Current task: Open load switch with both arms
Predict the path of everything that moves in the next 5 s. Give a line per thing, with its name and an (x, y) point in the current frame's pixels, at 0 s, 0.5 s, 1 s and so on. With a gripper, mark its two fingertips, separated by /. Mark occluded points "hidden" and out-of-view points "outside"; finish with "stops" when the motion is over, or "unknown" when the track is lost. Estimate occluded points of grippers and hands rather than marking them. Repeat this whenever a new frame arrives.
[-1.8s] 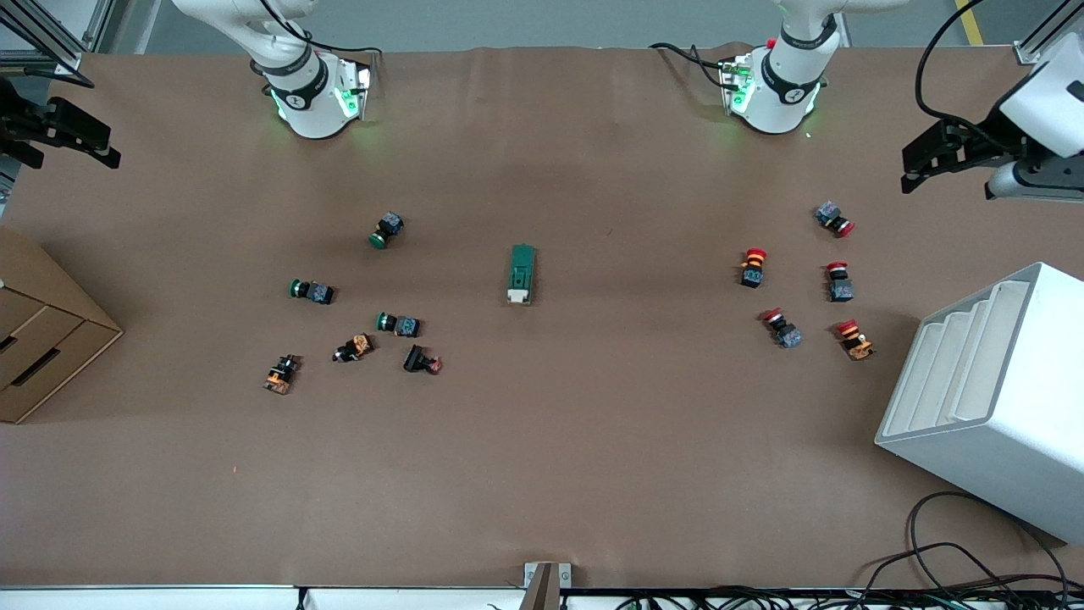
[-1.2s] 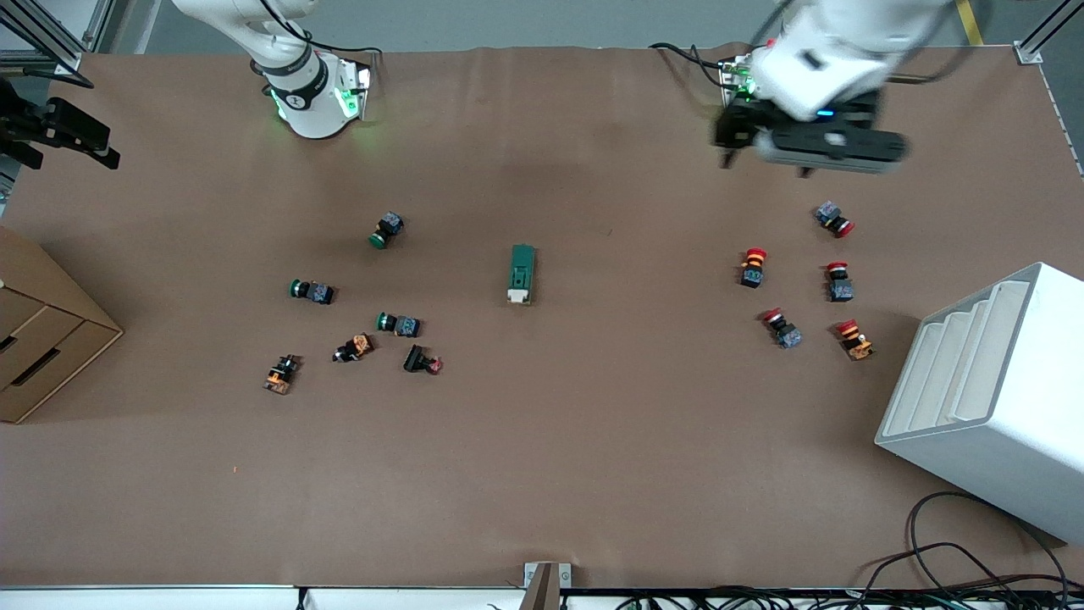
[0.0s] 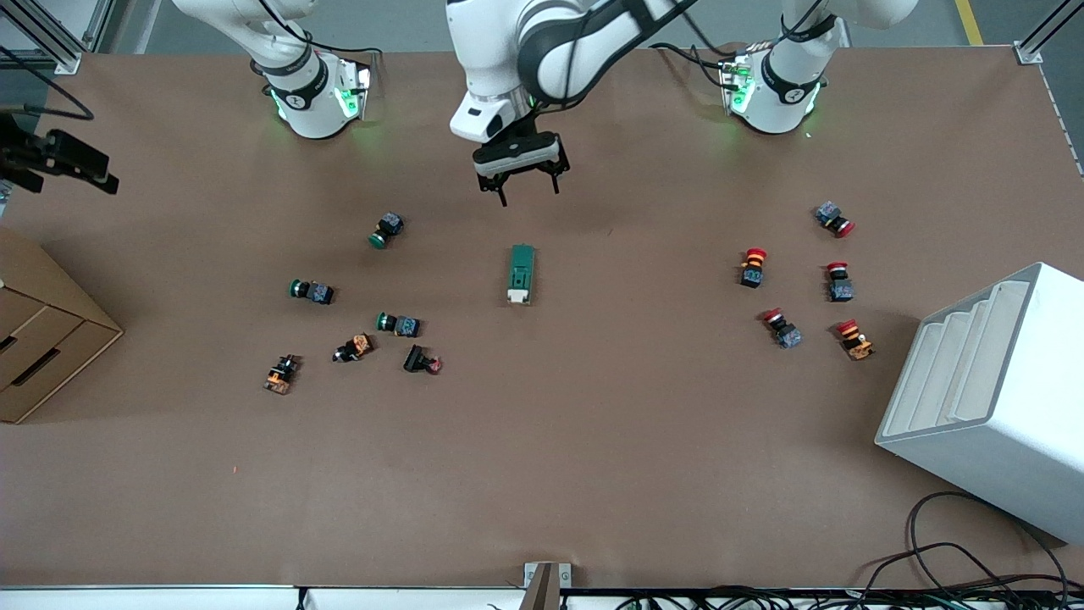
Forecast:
robot's left gripper: (506, 203)/(554, 191) (501, 231)/(544, 221) (501, 249)/(542, 246) (507, 261)/(547, 259) stops
robot's right gripper: (44, 188)/(114, 188) (62, 229)/(129, 230) (157, 275)/(214, 285) (292, 295)/(336, 324) (367, 297)/(403, 335) (457, 299)/(478, 342) (500, 284)/(513, 326) (505, 259)/(519, 300) (500, 247)/(514, 288) (496, 233)/(511, 274) (503, 222)/(519, 263)

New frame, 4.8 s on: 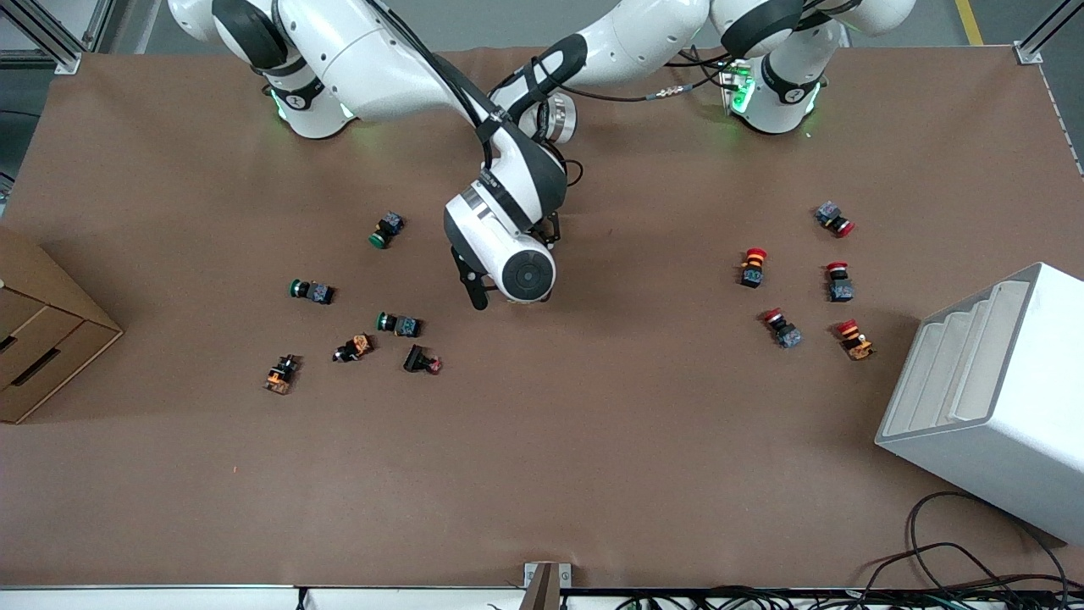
robot's left gripper: (504, 263)/(544, 262) (504, 263)/(544, 263) (504, 263)/(544, 263) (504, 263)/(544, 263) (503, 263)/(544, 263) (499, 267)/(540, 266) (491, 268)/(533, 261) (478, 255)/(523, 243) (503, 243)/(559, 230) (612, 238)/(676, 222) (759, 233)/(833, 225)
robot's right gripper: (499, 225)/(515, 267) (504, 219)/(521, 260) (501, 214)/(518, 254) (502, 215)/(518, 254) (471, 256)/(498, 294) (372, 310)/(415, 340) (213, 329)/(268, 337) (102, 297)/(164, 294) (73, 282)/(138, 280) (79, 262)/(145, 258) (70, 239)/(139, 235)

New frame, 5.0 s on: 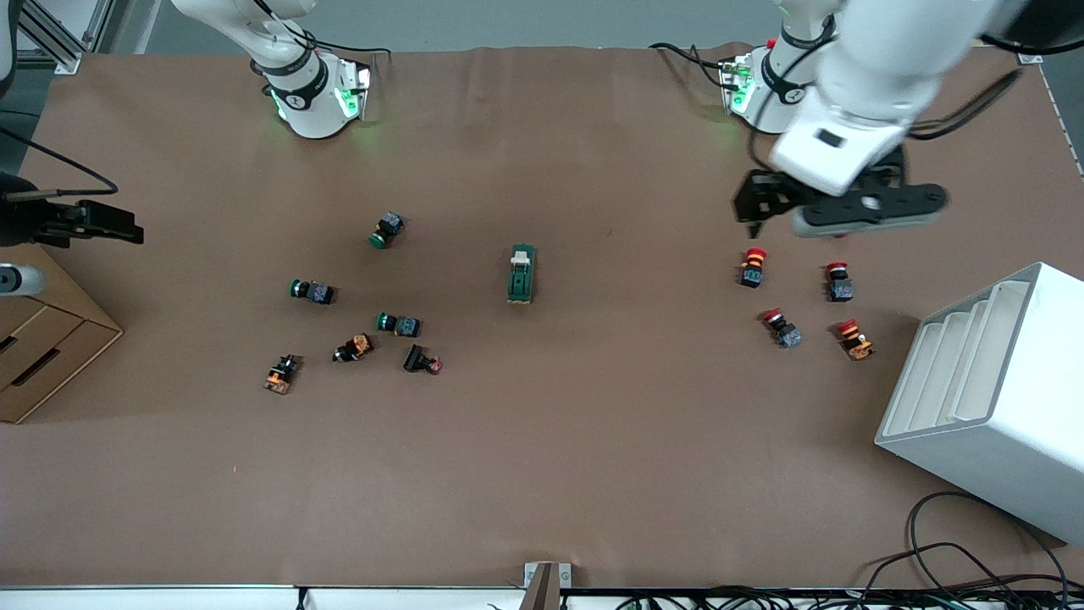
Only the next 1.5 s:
robot's left gripper: (754, 233)/(828, 225) (879, 230)/(960, 232) (957, 214)/(1041, 221) (945, 195)/(1026, 199)
robot's right gripper: (71, 240)/(139, 236) (49, 200)/(120, 197) (48, 176)/(118, 175) (45, 175)/(115, 175)

